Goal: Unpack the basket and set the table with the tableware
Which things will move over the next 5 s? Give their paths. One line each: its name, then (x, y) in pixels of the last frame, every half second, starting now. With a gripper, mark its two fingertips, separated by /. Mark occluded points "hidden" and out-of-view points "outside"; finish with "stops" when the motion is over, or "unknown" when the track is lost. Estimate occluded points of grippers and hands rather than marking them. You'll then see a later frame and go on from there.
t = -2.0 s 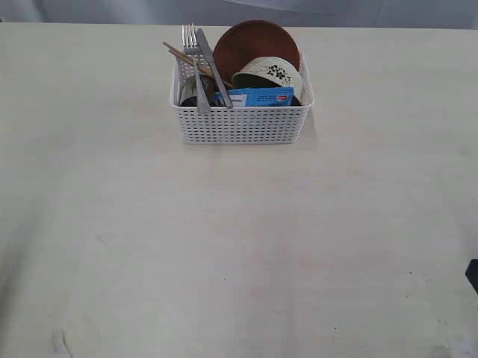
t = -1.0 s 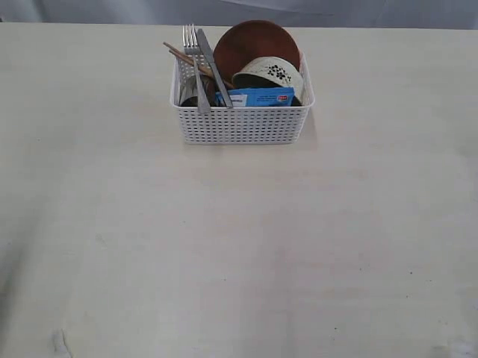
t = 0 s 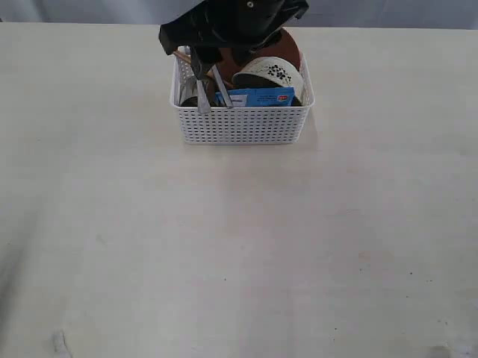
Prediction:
robot's right gripper: (198, 73)/(238, 61) (197, 82)/(225, 70) (205, 90)/(229, 76) (211, 89)/(234, 74) (224, 83)/(225, 83) (208, 81)/(226, 73) (208, 84)/(225, 77) (215, 75)/(216, 75) (197, 50)/(203, 48) (178, 71)/(202, 65) (183, 89)/(200, 85)

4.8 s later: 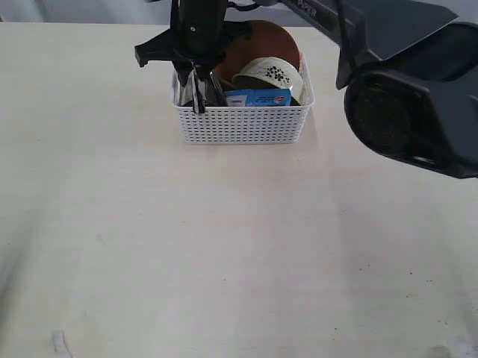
silver fork: (193, 68) (190, 66) (205, 9) (267, 115) (283, 191) (271, 221) (283, 209) (279, 203) (269, 211) stops
robot's right gripper: (180, 83)/(199, 78) (190, 84)/(193, 83) outside (256, 96)/(262, 95) (274, 215)/(279, 215) (268, 235)/(272, 234) (279, 215)/(283, 215) (272, 217)/(276, 217) (258, 221)/(289, 220) (250, 162)/(286, 157) (176, 74)/(207, 62)

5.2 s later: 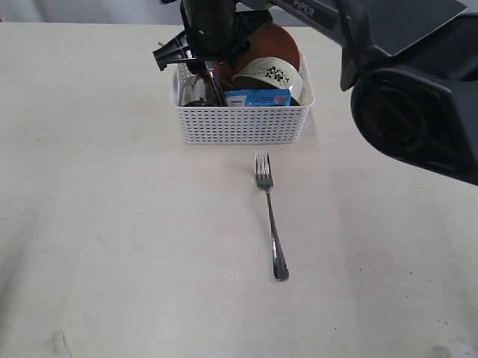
silver table knife: (210, 66) (210, 66) (210, 66) (210, 66) (211, 66) (209, 56) (204, 38) (211, 44) (235, 86) (251, 217) (240, 232)
robot's right gripper: (201, 78)/(229, 66) (203, 88)/(229, 75) (180, 91)/(207, 80) (198, 77)/(223, 62) (202, 81)/(215, 74) (205, 81)/(212, 77) (190, 47)/(199, 44) outside (222, 57)/(236, 55) (239, 213)/(251, 213) (236, 232)/(246, 230)

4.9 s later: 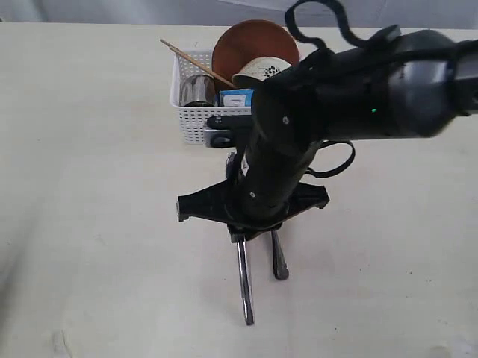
silver table knife: (240, 237) (239, 209) (243, 215) (234, 221) (216, 220) (217, 219) (219, 217) (225, 219) (238, 222) (250, 225) (250, 225)
robot's right gripper: (235, 235)/(245, 234) (234, 207)/(244, 205) (240, 210)/(249, 208) (244, 210)/(245, 209) (202, 198)/(232, 191) (210, 241)/(239, 224) (221, 239)/(230, 234) (230, 235)/(239, 233) (237, 234)/(247, 233) (248, 236)/(258, 235) (247, 237)/(258, 236)

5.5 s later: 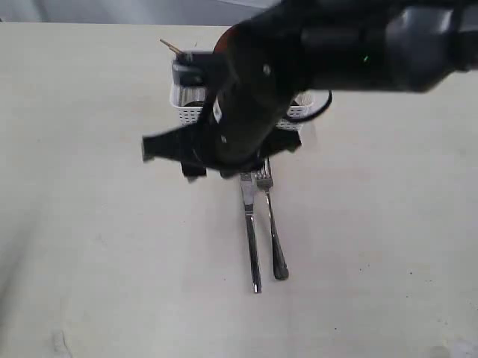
silver fork: (271, 215) (271, 215) (271, 215) (271, 215) (271, 220) (271, 230) stops
white patterned bowl: (267, 82) (267, 82) (267, 82) (268, 82) (251, 89) (252, 67) (255, 31) (280, 8) (351, 74) (350, 192) (391, 199)
round brown plate: (256, 60) (256, 60) (256, 60) (256, 60) (249, 69) (241, 81) stops
white plastic basket: (242, 97) (242, 97) (242, 97) (242, 97) (221, 102) (215, 110) stops
wooden chopsticks: (203, 68) (203, 68) (203, 68) (203, 68) (196, 67) (181, 72) (190, 80) stops
blue snack packet: hidden (255, 102) (255, 102) (255, 102) (223, 106) (222, 103) (223, 118) stops
shiny metal cup: (198, 93) (198, 93) (198, 93) (198, 93) (178, 90) (172, 101) stops
brown wooden spoon: hidden hidden hidden hidden (205, 109) (206, 95) (203, 93) (211, 100) stops
robot's right gripper: (190, 175)/(226, 171) (236, 53)/(271, 44) (252, 93)/(295, 67) (258, 90)/(293, 61) (269, 82)/(278, 74) (280, 50)/(282, 48) outside outside (403, 45)/(408, 43) (381, 214)/(385, 214) (424, 213)/(427, 213)

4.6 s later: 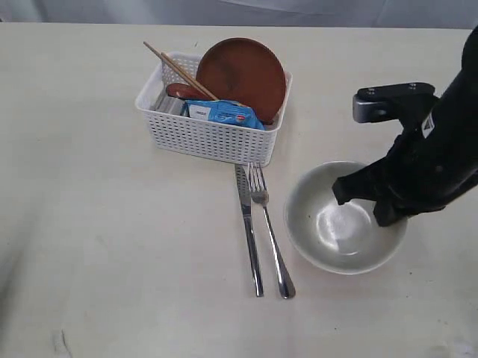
white patterned bowl: (346, 218) (384, 203) (356, 220) stops
round brown plate: (241, 81) (241, 81) (241, 81) (241, 81) (241, 81) (241, 81) (241, 81) (240, 82) (236, 84) (241, 51) (341, 9)
brown wooden spoon: (212, 101) (212, 101) (212, 101) (212, 101) (212, 101) (212, 101) (212, 101) (212, 102) (211, 102) (214, 107) (217, 110)
robot's right gripper: (382, 219)/(386, 219) (423, 218)/(427, 218) (385, 239)/(388, 240) (384, 239)/(392, 242) (373, 198)/(417, 205) (282, 68)/(326, 69) (250, 45)/(286, 34) (245, 64)/(272, 44) (249, 66)/(258, 60) (248, 42)/(255, 36) outside

